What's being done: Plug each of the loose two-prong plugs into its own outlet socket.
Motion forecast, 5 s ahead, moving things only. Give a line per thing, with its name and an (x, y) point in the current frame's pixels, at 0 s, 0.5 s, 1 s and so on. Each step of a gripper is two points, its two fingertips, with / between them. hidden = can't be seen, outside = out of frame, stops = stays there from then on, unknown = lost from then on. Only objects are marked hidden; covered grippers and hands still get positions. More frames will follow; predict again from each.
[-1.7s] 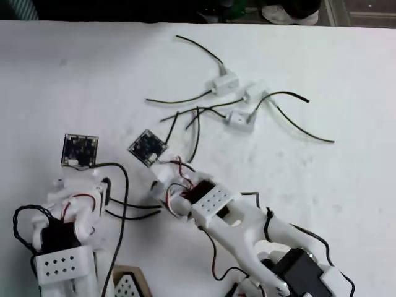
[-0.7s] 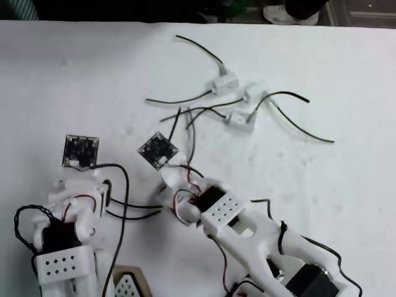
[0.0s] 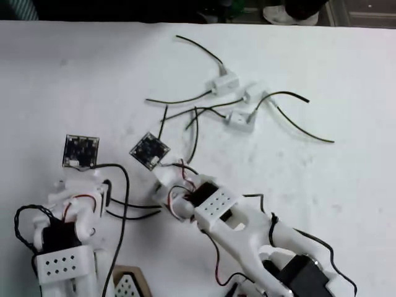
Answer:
white outlet socket with black cord: (185, 165) (192, 142) (199, 120) (192, 111) (181, 110) (172, 109) (167, 108) stops
white two-prong plug with black cord: (162, 151) (173, 129) (184, 106) (165, 104) (144, 109) (136, 110) (132, 110) stops
white outlet socket with black cord: (173, 204) (173, 204) (173, 204) (173, 204) (173, 204) (173, 204) (173, 204) (173, 204) (173, 203) (172, 197) (160, 178)
left gripper: (89, 192)/(94, 192) (89, 192)/(94, 192) (89, 192)/(94, 192) (89, 192)/(94, 192) (100, 198)/(105, 199) (118, 206)/(123, 210) (140, 210)/(144, 227) (165, 200)/(172, 231) (177, 193)/(185, 227) (181, 187)/(186, 210) (168, 163)/(176, 179)
right gripper: (161, 186)/(170, 179) (164, 162)/(174, 156) (168, 138)/(177, 132) (171, 127)/(186, 119) (199, 137)/(216, 130) (245, 154)/(259, 151) (275, 164)/(287, 163) (278, 164)/(291, 164) stops

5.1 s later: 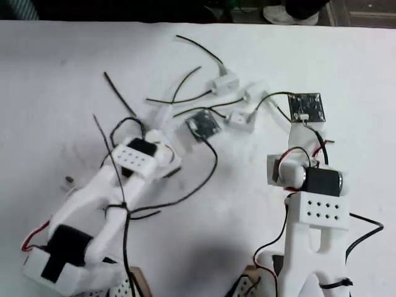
white outlet socket with black cord: (157, 173) (161, 170) (161, 170) (165, 175) (166, 178) stops
left gripper: (165, 158)/(174, 173) (157, 157)/(170, 179) (147, 152)/(166, 169) (159, 160)/(176, 181) (151, 163)/(173, 184) (115, 170)/(138, 182) (73, 179)/(97, 185) (70, 184)/(95, 193) (70, 189)/(93, 200) (71, 188)/(93, 200) (71, 191)/(79, 198)
right gripper: (279, 164)/(291, 164) (279, 165)/(291, 165) (279, 165)/(291, 165) (279, 165)/(291, 165) (279, 165)/(291, 165) (271, 167)/(283, 166) (262, 170)/(274, 168) stops

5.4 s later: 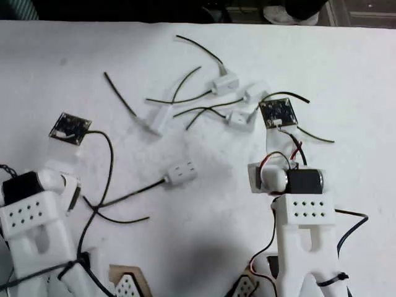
white two-prong plug with curved black cord: (97, 204) hidden hidden hidden (120, 199) (153, 197) (180, 200) (184, 203) stops
left gripper: (61, 196)/(70, 200) (63, 194)/(71, 199) (65, 193)/(73, 198) (67, 191)/(74, 196) (108, 178)/(115, 183) (164, 173)/(170, 178) (191, 171)/(201, 182) (195, 176)/(205, 182) (202, 186)/(207, 178) (209, 196)/(209, 174) (209, 197)/(208, 178)
right gripper: (261, 171)/(273, 169) (261, 171)/(273, 169) (261, 171)/(273, 169) (261, 171)/(273, 169) (277, 168)/(290, 168) (303, 167)/(316, 169) (317, 167)/(329, 170) (297, 174)/(306, 171) (262, 187)/(266, 173) (227, 199)/(226, 174) (217, 200)/(214, 179)

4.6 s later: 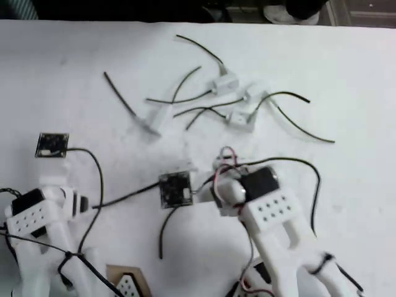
white two-prong plug with curved black cord: (184, 203) (184, 203) (184, 203) (187, 193) (195, 167) (203, 142) (210, 127) (216, 127) (222, 127) (204, 138) (179, 154)
left gripper: (210, 198)/(209, 173) (209, 197)/(207, 179) (208, 196)/(205, 184) (211, 189)/(209, 182) (219, 176)/(220, 169) (227, 162)/(231, 156) (217, 152)/(223, 147) (178, 148)/(185, 145) (139, 144)/(146, 142) (156, 148)/(162, 148) (171, 153)/(176, 155)
right gripper: (220, 202)/(218, 174) (216, 200)/(213, 180) (211, 198)/(209, 185) (211, 191)/(210, 183) (219, 178)/(221, 170) (226, 164)/(232, 158) (229, 158)/(237, 153) (224, 162)/(235, 158) (220, 167)/(232, 164) (201, 179)/(214, 174) (181, 194)/(193, 188)

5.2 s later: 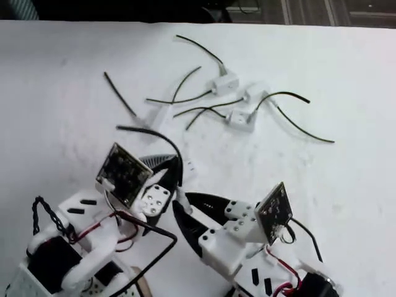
white two-prong plug with curved black cord: (168, 161) (192, 200) (202, 207) (202, 186) (188, 160) (186, 148) (188, 147) (189, 148) (190, 148) (191, 148) (189, 144)
left gripper: (173, 155)/(178, 158) (186, 165)/(190, 168) (187, 167)/(192, 170) (113, 153)/(118, 154) (87, 171)/(92, 172) (86, 179)/(91, 179) stops
right gripper: (174, 201)/(186, 193) (175, 212)/(186, 200) (176, 212)/(188, 199) (179, 183)/(192, 177) (176, 166)/(187, 162) (181, 160)/(191, 156) (184, 159)/(193, 156) (185, 160)/(195, 157) stops

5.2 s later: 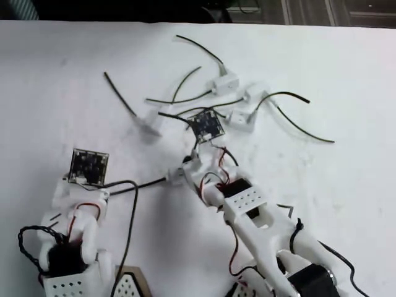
white outlet socket with black cord: (168, 179) (165, 190) (165, 190) (164, 193) (163, 194) (164, 196) (167, 202) (168, 203) (166, 208) (164, 212) (164, 212)
white two-prong plug with curved black cord: (187, 140) (183, 155) (187, 154) (186, 152) (180, 145) (176, 143) (179, 158) (178, 162) (175, 176) (173, 189) (173, 190)
right gripper: (186, 161)/(195, 158) (183, 174)/(192, 170) (183, 176)/(193, 173) (182, 177)/(191, 174) (180, 175)/(189, 172) (179, 175)/(189, 170) (182, 183)/(191, 178) (182, 186)/(191, 181) (180, 194)/(189, 188) (179, 202)/(188, 196) (180, 204)/(190, 197)

